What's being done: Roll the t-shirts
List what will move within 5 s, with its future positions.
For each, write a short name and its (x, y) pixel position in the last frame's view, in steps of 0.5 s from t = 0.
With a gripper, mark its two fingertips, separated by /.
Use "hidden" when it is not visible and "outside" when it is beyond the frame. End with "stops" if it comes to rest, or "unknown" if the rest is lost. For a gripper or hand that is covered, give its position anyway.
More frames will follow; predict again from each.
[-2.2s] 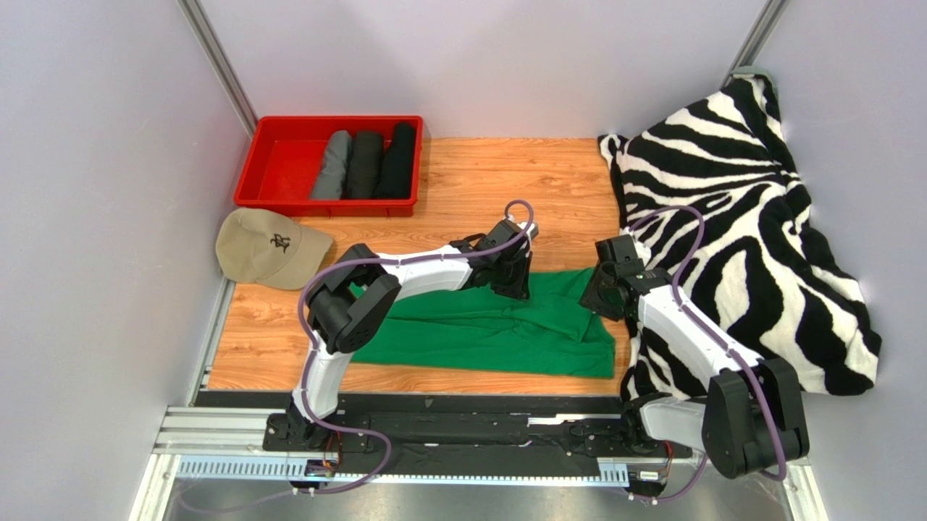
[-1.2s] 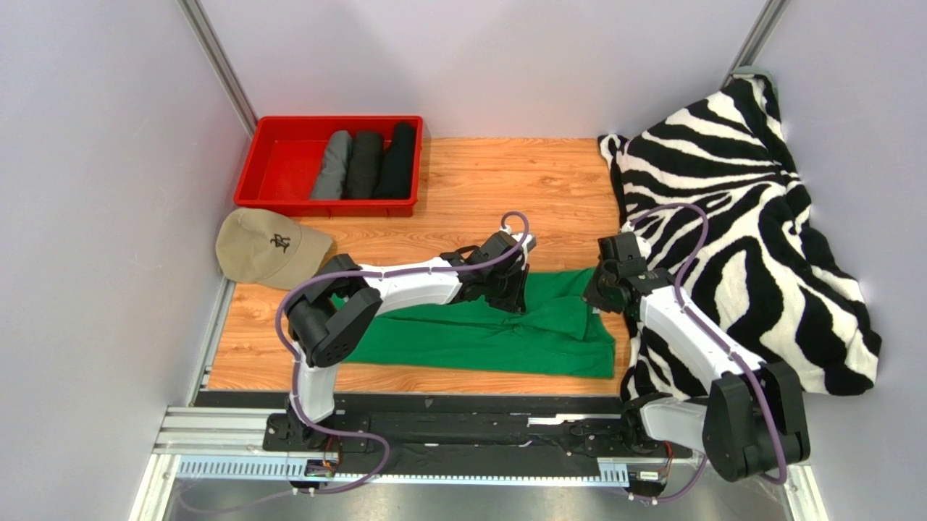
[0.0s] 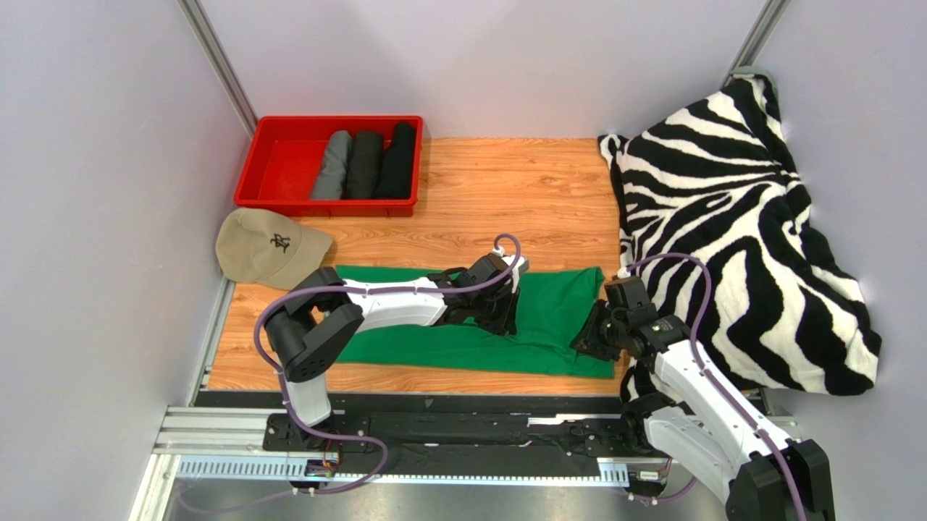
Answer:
green t-shirt: (472, 321) (472, 321) (472, 321) (472, 321) (472, 321) (472, 321) (472, 321) (472, 321) (472, 320) (474, 307) (481, 287)
robot's left gripper: (516, 332)/(516, 333) (511, 336)/(511, 336) (511, 336)/(511, 336) (511, 331)/(515, 333) (541, 314)/(541, 314) (518, 352)/(518, 352) (507, 335)/(507, 335) (451, 331)/(451, 331) (438, 338)/(438, 338) (477, 328)/(477, 328) (495, 297)/(499, 296)
robot's right gripper: (571, 346)/(577, 349) (571, 329)/(582, 334) (568, 337)/(572, 339) (557, 355)/(560, 357) (553, 369)/(557, 370) (563, 331)/(567, 332) (556, 363)/(560, 364) (560, 310)/(580, 322) (561, 295)/(579, 308) (538, 225)/(556, 234) (546, 217)/(568, 221)

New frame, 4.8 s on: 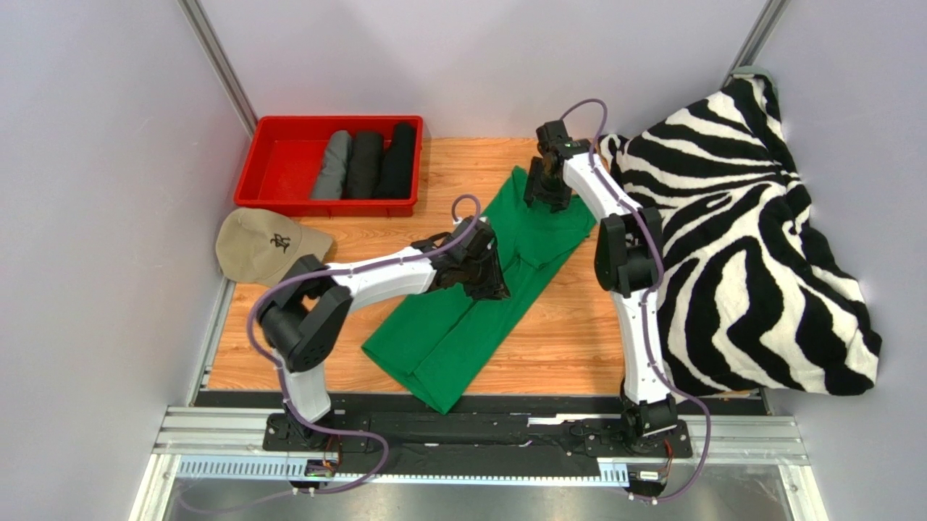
green t-shirt: (481, 287) (481, 287) (485, 281) (495, 270) stops
robot's left gripper: (504, 297)/(510, 296) (464, 346)/(464, 346) (486, 349)/(486, 349) (517, 315)/(527, 314) (421, 353)/(428, 351) (397, 361)/(410, 355) (403, 354)/(415, 349) (408, 352)/(412, 350) (410, 351)/(410, 351) (409, 349)/(409, 349) (400, 350)/(400, 350)
robot's right gripper: (534, 205)/(554, 210) (563, 233)/(572, 235) (557, 225)/(565, 227) (554, 196)/(576, 201) (526, 317)/(545, 315) (507, 381)/(525, 369) (502, 403)/(516, 386) (500, 400)/(509, 386) (504, 396)/(511, 385) (505, 398)/(511, 387) (493, 396)/(494, 393)

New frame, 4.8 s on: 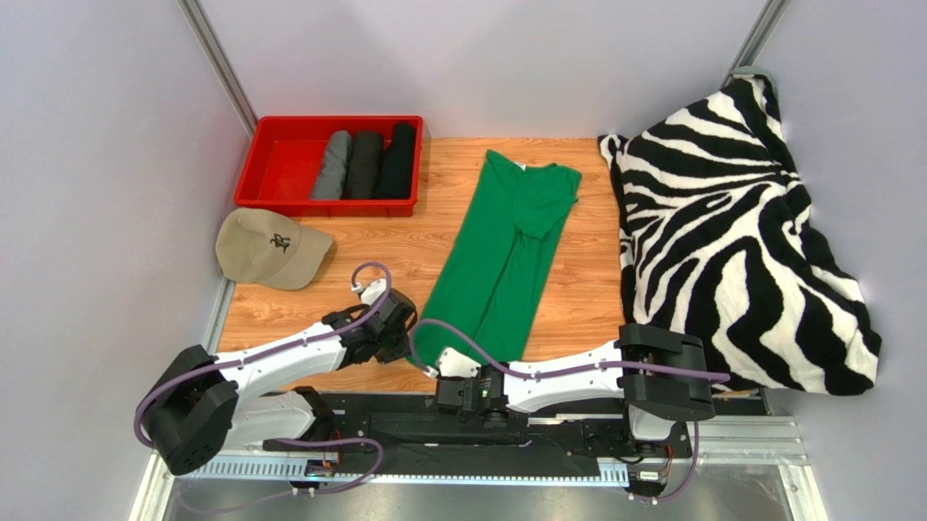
robot's left gripper: (409, 349)/(409, 349) (397, 340)/(397, 340) (417, 320)/(417, 320) (422, 307)/(422, 307) (423, 300)/(423, 300) (423, 298)/(423, 298) (419, 291)/(430, 288) (411, 317)/(425, 311) (425, 320)/(438, 312) (414, 324)/(427, 314) (419, 314)/(424, 311)
robot's right gripper: (503, 394)/(505, 391) (488, 397)/(490, 394) (490, 375)/(492, 373) (505, 358)/(507, 357) (515, 341)/(516, 340) (516, 330)/(517, 329) (516, 321)/(522, 318) (505, 320)/(509, 318) (514, 345)/(518, 343) (500, 327)/(507, 325) (479, 336)/(486, 332)

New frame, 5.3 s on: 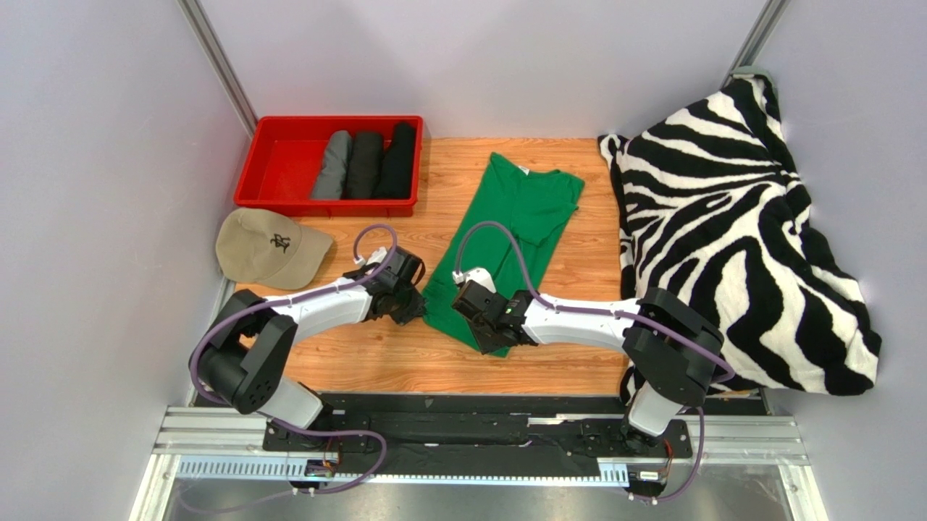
green t-shirt: (500, 253) (484, 265) (472, 270) stops
robot's left gripper: (422, 311)/(422, 311) (389, 315)/(389, 315) (380, 330)/(380, 330) (384, 323)/(390, 319) (426, 339)/(426, 339) (432, 336)/(432, 336) (432, 336)/(432, 336) (432, 335)/(432, 335) (434, 325)/(435, 325) (435, 337)/(435, 337) (434, 336)/(434, 336)
robot's right gripper: (485, 343)/(494, 339) (469, 365)/(479, 359) (465, 361)/(473, 356) (471, 358)/(490, 347) (471, 352)/(490, 350) (465, 353)/(474, 353) (468, 342)/(468, 342) (488, 351)/(488, 351) (490, 347)/(497, 346) (466, 359)/(470, 357) (471, 371)/(474, 370)

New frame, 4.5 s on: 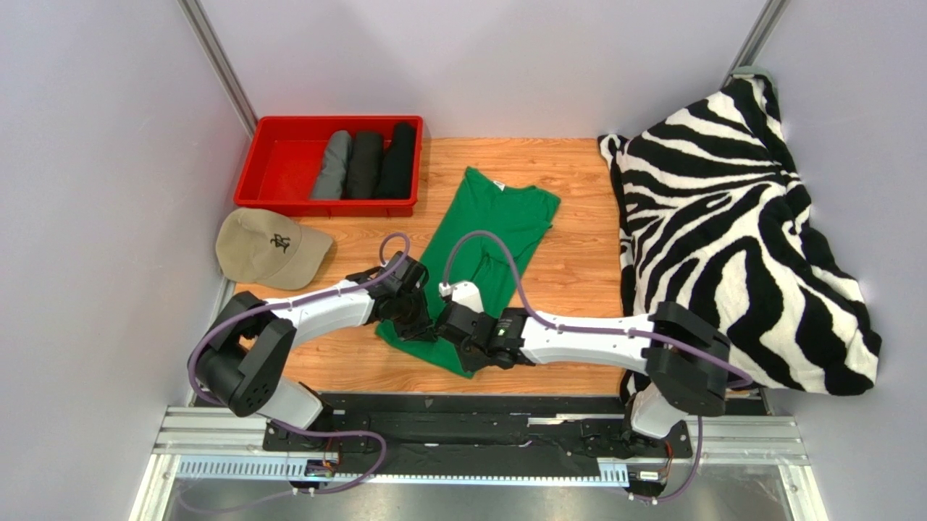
robot's left gripper: (435, 337)/(435, 337) (434, 336)/(434, 336) (388, 334)/(395, 329) (378, 344)/(388, 334) (375, 340)/(383, 332) (371, 338)/(379, 330) (371, 334)/(378, 328) (372, 326)/(372, 326) (366, 314)/(366, 314) stops
robot's right gripper: (466, 359)/(470, 357) (471, 371)/(474, 370) (437, 350)/(441, 348) (437, 358)/(440, 355) (433, 350)/(441, 343) (450, 383)/(462, 368) (455, 386)/(468, 370) (459, 379)/(462, 375) (455, 379)/(456, 377) (444, 369)/(456, 356) (413, 363)/(427, 344)

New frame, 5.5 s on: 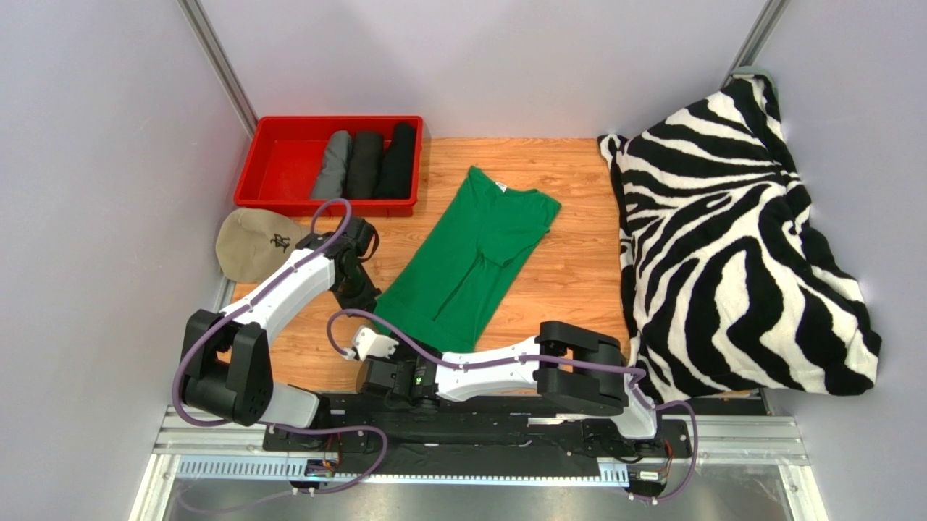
robot's left gripper: (369, 315)/(369, 315) (370, 314)/(370, 314) (366, 314)/(379, 306) (383, 340)/(396, 329) (396, 337)/(406, 328) (389, 343)/(403, 331) (405, 330)/(405, 330) stops
robot's right gripper: (412, 361)/(423, 343) (417, 352)/(421, 345) (416, 354)/(420, 349) (419, 350)/(423, 346) (420, 345)/(424, 343) (420, 344)/(424, 341) (422, 347)/(431, 341) (418, 359)/(433, 341) (432, 352)/(438, 344) (446, 359)/(453, 351) (456, 361)/(463, 356)

